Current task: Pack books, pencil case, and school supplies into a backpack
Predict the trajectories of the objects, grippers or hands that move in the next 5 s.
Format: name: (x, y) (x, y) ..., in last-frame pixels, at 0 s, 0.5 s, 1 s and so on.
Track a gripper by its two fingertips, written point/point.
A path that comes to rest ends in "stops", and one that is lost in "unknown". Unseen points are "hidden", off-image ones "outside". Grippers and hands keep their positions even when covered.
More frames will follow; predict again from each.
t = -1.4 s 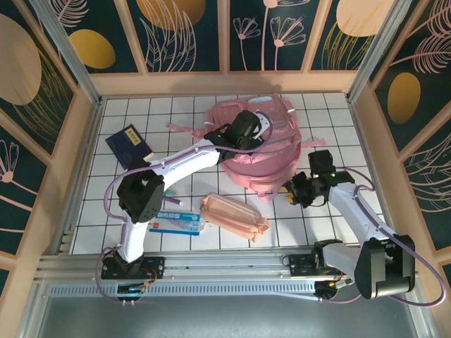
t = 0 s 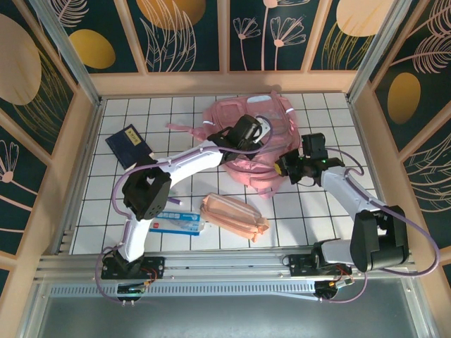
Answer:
dark blue book: (130, 148) (131, 148) (131, 148) (136, 150) (149, 153) (163, 163) (168, 168) (168, 167) (168, 168) (168, 168) (171, 158)
green highlighter: (160, 190) (160, 190) (160, 190) (160, 190) (160, 190) (160, 190) (160, 189) (159, 187) (174, 215) (190, 230) (190, 231)
robot's left gripper: (248, 132)/(248, 132) (186, 113)/(212, 115) (113, 150)/(133, 136) (121, 155)/(137, 144) (136, 155)/(150, 147) (165, 166)/(181, 159) (141, 167)/(155, 155) (138, 178)/(149, 167) (140, 177)/(151, 168) (142, 176)/(151, 168) (155, 161)/(161, 155)
robot's right gripper: (276, 164)/(276, 164) (275, 164)/(275, 164) (275, 163)/(276, 164) (267, 145)/(275, 150) (236, 128)/(244, 132) (217, 129)/(223, 131) (184, 144)/(190, 143) (184, 156)/(189, 155) (184, 161)/(187, 161) (184, 164)/(186, 163) (189, 164)/(190, 164)

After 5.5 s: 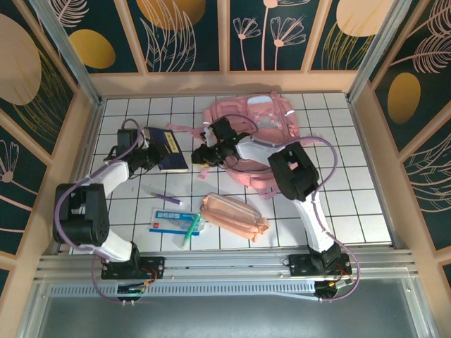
dark blue book: (166, 150) (193, 139) (230, 149) (279, 155) (327, 162) (324, 161) (321, 161) (300, 160) (271, 156) (261, 138) (253, 127)
robot's left gripper: (158, 150)/(159, 149) (186, 137)/(187, 136) (227, 142)/(228, 142) (229, 131)/(241, 132) (254, 149)/(266, 158) (262, 153)/(273, 163) (265, 156)/(266, 157) (261, 120)/(261, 120) (256, 84)/(256, 84) (265, 88)/(265, 89) (267, 89)/(267, 90)
robot's right gripper: (192, 160)/(197, 161) (223, 127)/(238, 128) (238, 147)/(240, 147) (285, 124)/(285, 125) (337, 154)/(338, 156) (340, 155)/(341, 157) (336, 153)/(337, 154) (302, 158)/(303, 160) (276, 152)/(277, 153) (272, 136)/(272, 138) (253, 128)/(253, 129)

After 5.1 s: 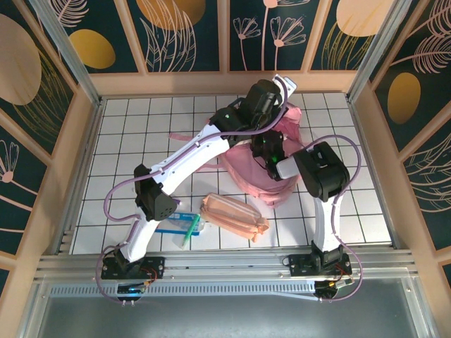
robot's left gripper: (267, 90)/(267, 90) (262, 101)/(263, 102) (260, 111)/(260, 111) (226, 128)/(245, 135) (193, 153)/(200, 151) (199, 156)/(205, 154) (205, 153)/(209, 152) (207, 152)/(213, 150) (212, 150)/(212, 150) (229, 157)/(229, 157) (198, 147)/(210, 147)
robot's right gripper: (253, 128)/(253, 133) (280, 128)/(280, 139) (292, 140)/(297, 152) (288, 139)/(300, 144) (218, 147)/(228, 144) (206, 140)/(215, 138) (207, 140)/(209, 139) (211, 138)/(211, 138) (212, 138)/(212, 138) (217, 128)/(217, 128) (218, 130)/(218, 130)

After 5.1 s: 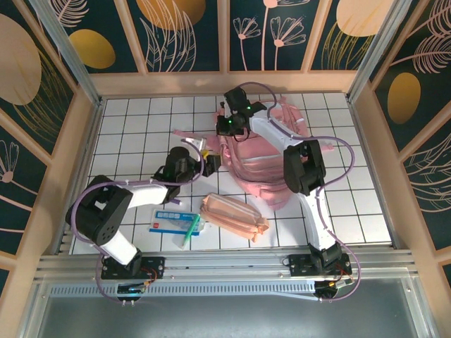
robot's left gripper: (201, 147)/(213, 149) (206, 153)/(217, 158) (213, 148)/(224, 154) (222, 156)/(222, 156) (235, 172)/(236, 172) (250, 187)/(250, 187) (240, 172)/(249, 180) (198, 148)/(213, 144) (217, 165)/(231, 158) (219, 168)/(229, 162) (226, 167)/(229, 165)
robot's right gripper: (219, 130)/(219, 130) (224, 129)/(224, 129) (224, 136)/(224, 136) (223, 140)/(224, 140) (222, 140)/(222, 140) (217, 142)/(217, 142) (215, 139)/(216, 139) (218, 138)/(218, 138) (241, 143)/(253, 145) (260, 192)/(270, 194) (244, 196)/(254, 197)

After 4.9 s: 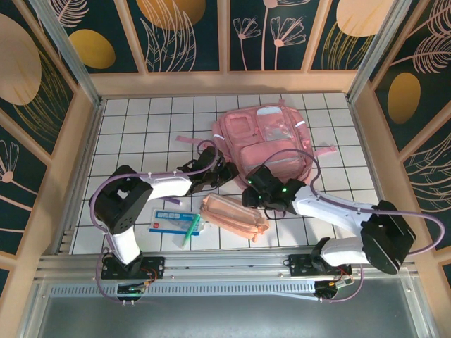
robot's left gripper: (225, 168)/(230, 164) (229, 166)/(229, 166) (228, 166)/(228, 166) (218, 163)/(218, 163) (231, 168)/(231, 168) (230, 169)/(230, 169) (230, 169)/(230, 169) (229, 169)/(229, 169) (220, 165)/(220, 165) (207, 146)/(215, 141) (222, 171)/(233, 165)
robot's right gripper: (245, 198)/(255, 198) (243, 187)/(251, 189) (253, 187)/(254, 187) (267, 192)/(267, 192) (246, 187)/(255, 188) (249, 189)/(257, 190) (256, 189)/(257, 189) (255, 193)/(256, 193) (268, 190)/(268, 190) (266, 192)/(266, 192) (256, 185)/(256, 185)

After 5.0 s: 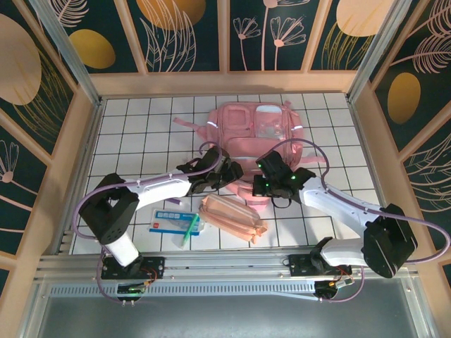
robot's left gripper: (222, 171)/(233, 164) (216, 180)/(230, 170) (221, 176)/(221, 176) (203, 173)/(213, 165) (198, 169)/(209, 159) (204, 166)/(205, 164) stops
robot's right gripper: (256, 185)/(256, 185) (256, 184)/(256, 184) (259, 186)/(259, 186) (248, 180)/(256, 181) (228, 182)/(237, 183) (224, 177)/(234, 178) (229, 179)/(231, 179) (251, 177)/(251, 177) (243, 178)/(250, 178) (238, 180)/(245, 180) (238, 180)/(244, 180)

